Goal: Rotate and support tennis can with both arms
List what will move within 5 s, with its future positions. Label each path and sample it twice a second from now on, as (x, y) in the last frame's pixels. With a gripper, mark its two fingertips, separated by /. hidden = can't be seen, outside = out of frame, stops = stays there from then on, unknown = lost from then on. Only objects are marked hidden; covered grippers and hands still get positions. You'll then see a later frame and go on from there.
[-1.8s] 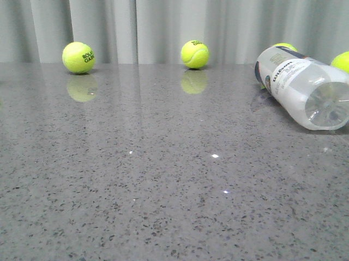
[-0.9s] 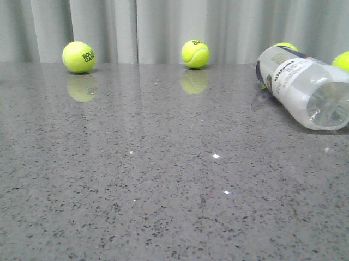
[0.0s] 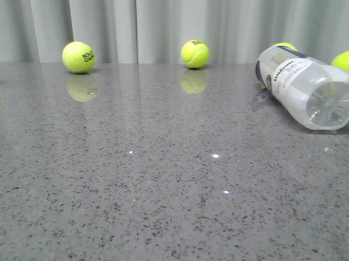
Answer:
Wilson tennis ball can: (303, 86) (303, 86) (308, 82) (245, 62) (205, 64) (199, 89) (194, 91) (193, 90) (194, 92) (196, 106) (200, 127)
robot's right gripper: outside (292, 32)/(335, 49) (276, 69)/(309, 81) (229, 34)/(247, 33) (191, 82)/(190, 69) (190, 95)/(190, 81) (190, 92)/(189, 75) (188, 12)/(189, 6) outside outside outside

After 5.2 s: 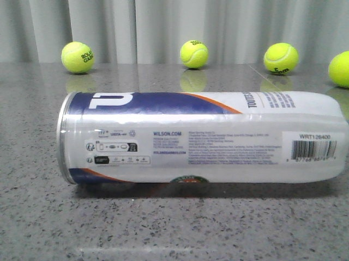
Wilson tennis ball can: (202, 138) (203, 153) (203, 135) (202, 117) (202, 99) (154, 56) (106, 12) (107, 20) (107, 29) (107, 37) (110, 37)
robot's left gripper: outside outside outside (36, 108)/(60, 70) (121, 78)/(122, 74) outside outside outside outside outside outside

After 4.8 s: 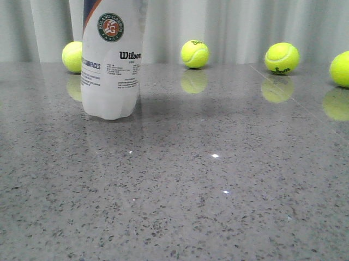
Wilson tennis ball can: (113, 36) (104, 39) (102, 40) (101, 40) (100, 40) (97, 40) stops

